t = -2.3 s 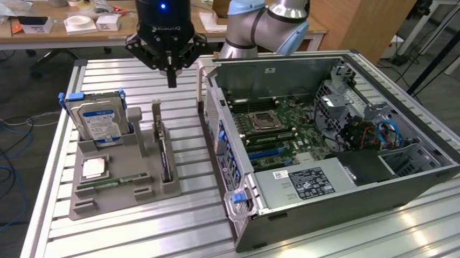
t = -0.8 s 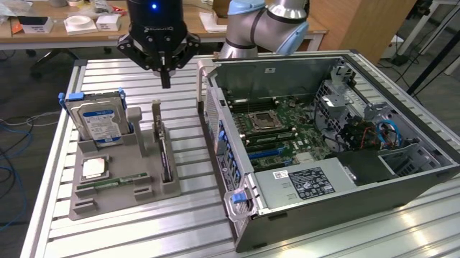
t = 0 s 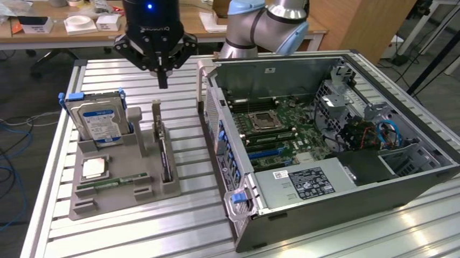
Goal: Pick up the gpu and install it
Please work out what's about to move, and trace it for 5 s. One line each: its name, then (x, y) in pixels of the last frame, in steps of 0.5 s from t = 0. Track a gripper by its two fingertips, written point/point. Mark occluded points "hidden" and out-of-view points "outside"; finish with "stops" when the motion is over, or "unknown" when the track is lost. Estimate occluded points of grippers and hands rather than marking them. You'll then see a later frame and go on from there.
gripper: (163, 86)/(163, 86) (163, 86)/(162, 86) (163, 86)/(162, 86) (163, 86)/(162, 86) (167, 86)/(158, 86) (172, 85)/(153, 86) stops

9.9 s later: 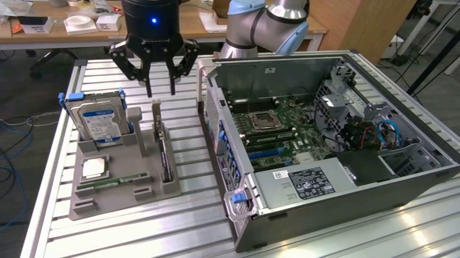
gripper: (171, 93)/(150, 95) (171, 94)/(150, 96) (171, 95)/(150, 97) (170, 96)/(150, 98) (170, 97)/(150, 99) (171, 99)/(150, 101) (171, 101)/(150, 103) (171, 103)/(150, 105) (171, 104)/(151, 107) (171, 106)/(151, 109) (172, 108)/(151, 111)

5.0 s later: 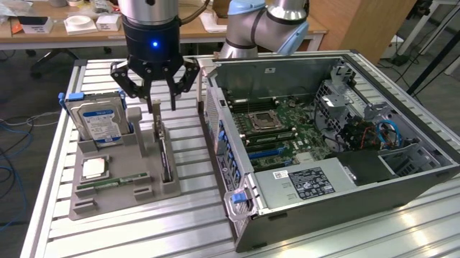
gripper: (172, 108)/(151, 111) (172, 110)/(152, 113) (172, 112)/(152, 115) (172, 114)/(152, 117) (173, 116)/(152, 119) (173, 118)/(153, 121) (173, 120)/(153, 123) (173, 122)/(153, 124) (174, 123)/(154, 126) stops

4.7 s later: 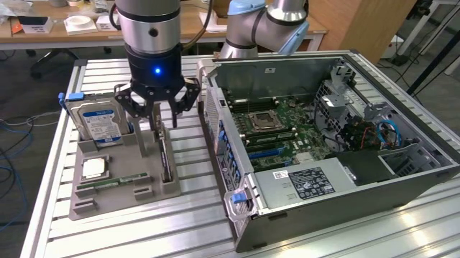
gripper: (173, 125)/(153, 128) (173, 127)/(153, 129) (172, 128)/(153, 131) (172, 130)/(153, 132) (173, 131)/(152, 134) (174, 132)/(151, 135) (174, 133)/(151, 136) (174, 135)/(151, 138) (174, 136)/(151, 139) stops

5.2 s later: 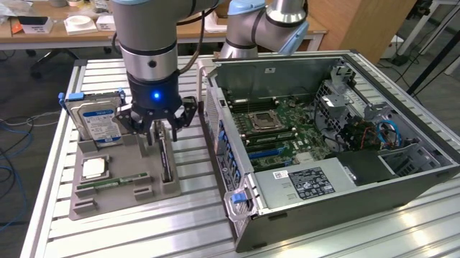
gripper: (173, 139)/(151, 143) (173, 141)/(151, 144) (173, 142)/(151, 145) (173, 143)/(151, 147) (173, 145)/(151, 148) (173, 146)/(151, 149) (173, 147)/(151, 151) stops

